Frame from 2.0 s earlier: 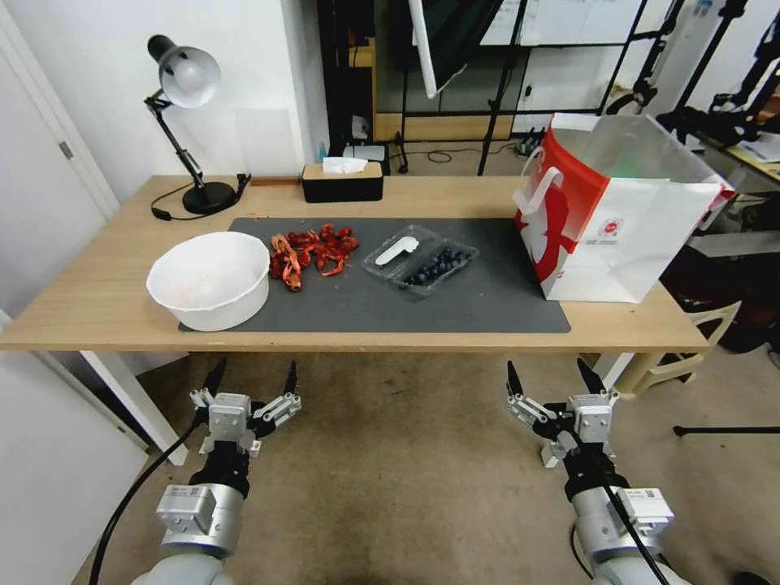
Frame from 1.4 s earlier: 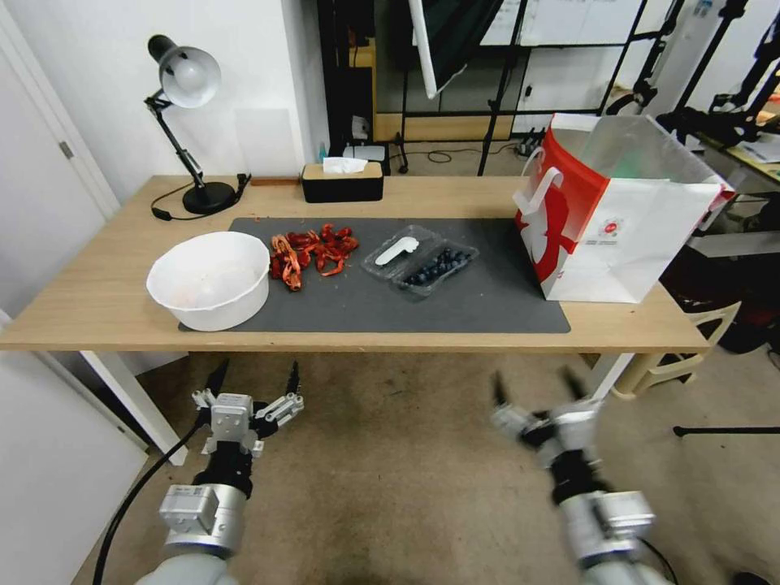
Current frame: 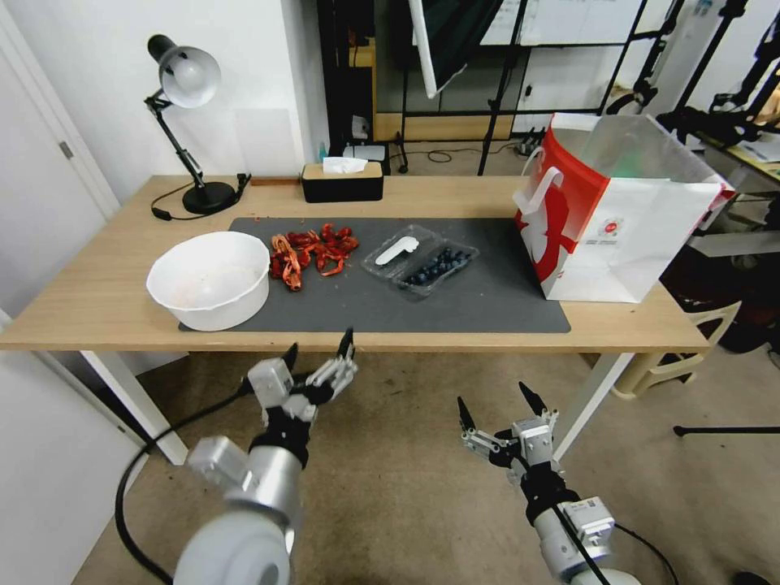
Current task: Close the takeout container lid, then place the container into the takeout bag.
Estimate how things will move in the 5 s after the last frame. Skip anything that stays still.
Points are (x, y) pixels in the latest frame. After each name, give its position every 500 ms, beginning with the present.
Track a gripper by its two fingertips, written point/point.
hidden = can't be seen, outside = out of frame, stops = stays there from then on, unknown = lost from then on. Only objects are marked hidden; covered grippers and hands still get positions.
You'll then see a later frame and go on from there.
clear plastic blueberry container: (420, 260) (420, 260) (420, 260) (420, 260) (420, 260) (420, 260) (421, 260) (426, 261) (433, 262) (439, 262) (439, 264)
robot's left gripper: (274, 357)/(335, 349) (339, 308)/(371, 284) (369, 281)/(399, 254) (393, 273)/(423, 239) (384, 279)/(412, 244) (390, 282)/(416, 246) (396, 280)/(421, 245) (399, 279)/(424, 243) (410, 274)/(431, 237) (439, 281)/(463, 243) (446, 295)/(472, 259)
robot's right gripper: (515, 387)/(456, 402) (522, 384)/(462, 399) (524, 389)/(465, 403) (523, 397)/(465, 411) (520, 401)/(463, 415) (516, 404)/(459, 418) (515, 407)/(458, 421) (514, 409)/(458, 424) (513, 414)/(458, 429) stops

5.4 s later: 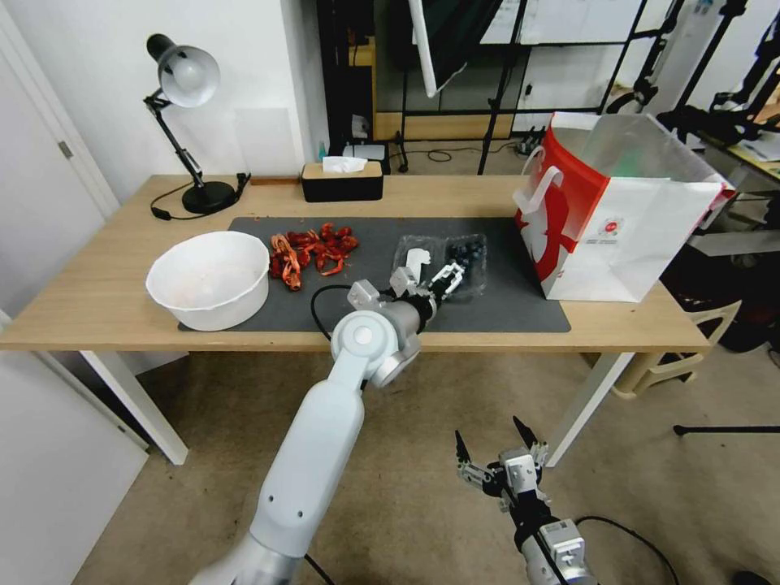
robot's left gripper: (442, 302)/(468, 266) (429, 297)/(463, 266) (343, 306)/(396, 308) (309, 346)/(366, 357) (298, 364)/(354, 372) (299, 362)/(355, 368) (328, 344)/(376, 335) (392, 320)/(417, 286) (418, 300)/(443, 263) (432, 305)/(457, 267) (430, 305)/(454, 268)
robot's right gripper: (512, 419)/(456, 433) (511, 417)/(455, 432) (507, 405)/(451, 421) (520, 393)/(461, 406) (530, 375)/(469, 388) (530, 375)/(469, 388) (530, 373)/(469, 386) (532, 373)/(470, 386) (534, 375)/(472, 387) stops

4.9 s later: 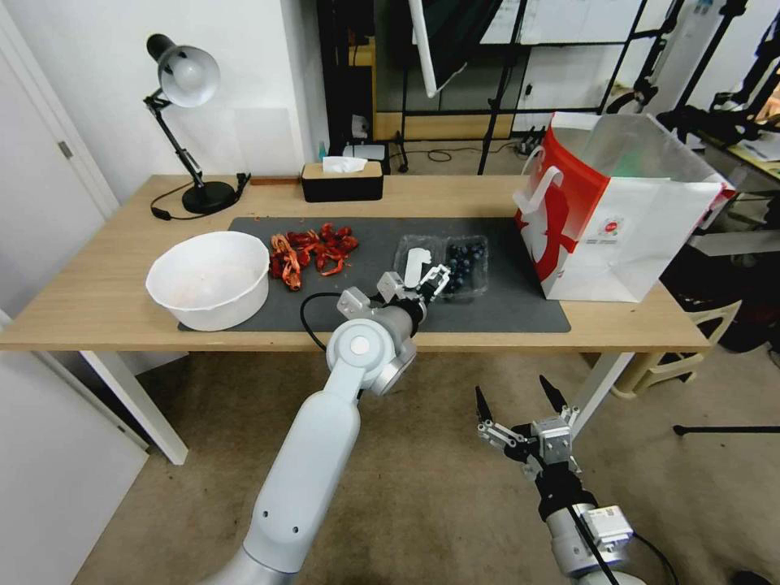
clear plastic blueberry container: (440, 267) (440, 267) (440, 267) (448, 263) (457, 259) (463, 258) (467, 261) stops
robot's left gripper: (429, 304)/(453, 267) (429, 304)/(453, 267) (423, 299)/(444, 262) (424, 290)/(445, 255) (431, 268)/(460, 240) (453, 255)/(484, 230) (473, 272)/(505, 246) (474, 277)/(495, 264) (475, 278)/(475, 277) stops
robot's right gripper: (538, 378)/(477, 389) (539, 380)/(478, 391) (538, 382)/(477, 393) (536, 384)/(475, 395) (536, 385)/(476, 397) (538, 385)/(477, 397) (538, 387)/(477, 399) (540, 384)/(479, 395) (604, 333)/(548, 327) (579, 300)/(549, 277) (536, 283)/(514, 256)

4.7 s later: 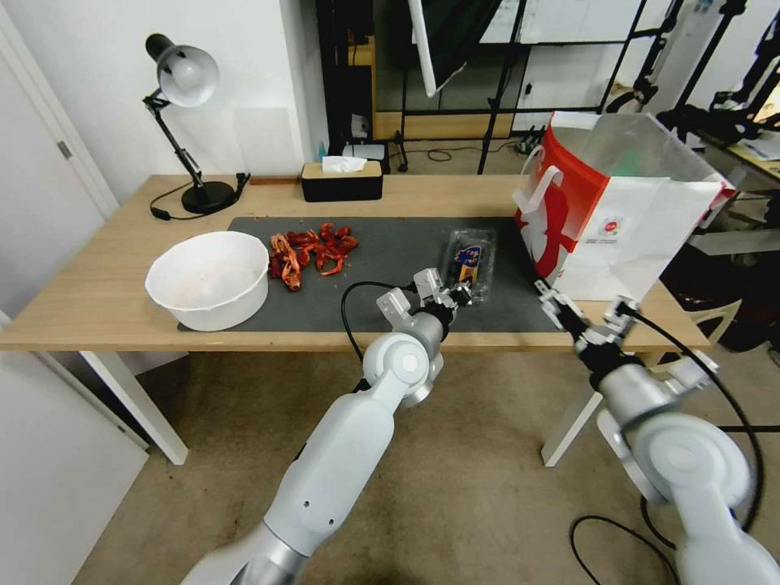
clear plastic blueberry container: (468, 264) (468, 264) (468, 264) (468, 264) (466, 265) (459, 267) (466, 267) (468, 252) (479, 244) (495, 179) (609, 67)
robot's left gripper: (471, 278)/(472, 278) (468, 279)/(469, 279) (468, 280)/(468, 280) (464, 280)/(464, 280) (461, 280)/(461, 280) (457, 280)/(457, 279) (445, 279)/(445, 279) (384, 288)/(385, 288) (338, 316)/(367, 317) (280, 348)/(333, 352) (270, 363)/(324, 364)
robot's right gripper: (554, 296)/(530, 271) (531, 273)/(509, 245) (515, 280)/(495, 248) (498, 276)/(475, 245) (481, 279)/(458, 252) (470, 278)/(460, 267) (471, 270)/(471, 270) (473, 253)/(473, 253) (487, 244)/(487, 244) (496, 192)/(496, 192) (629, 71)/(629, 71)

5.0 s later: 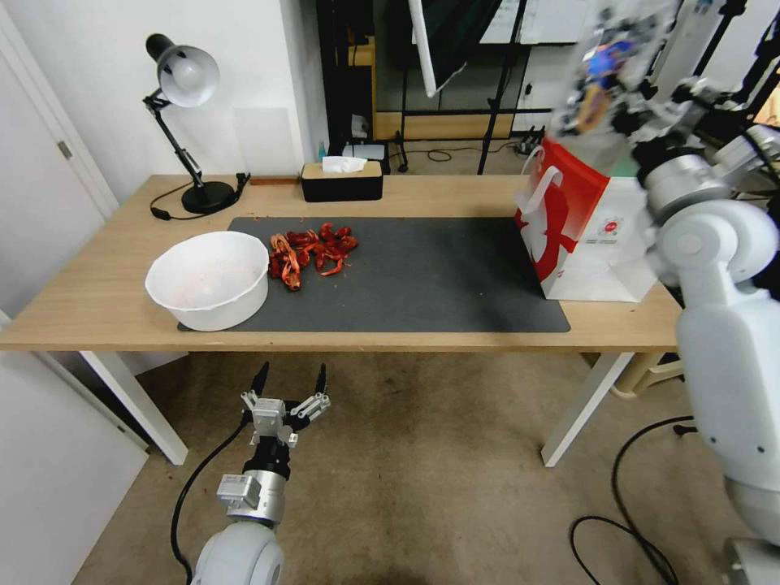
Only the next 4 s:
robot's left gripper: (270, 363)/(324, 364) (277, 361)/(329, 362) (274, 359)/(326, 360) (273, 357)/(326, 356) (271, 352)/(324, 351) (269, 349)/(323, 348) (269, 354)/(322, 355) stops
robot's right gripper: (629, 71)/(629, 71) (674, 101)/(674, 101) (655, 151)/(632, 137) (648, 129)/(599, 105) (595, 176)/(536, 179) (572, 265)/(514, 272) (572, 336)/(515, 335) (559, 365)/(506, 361) (559, 364)/(505, 360)

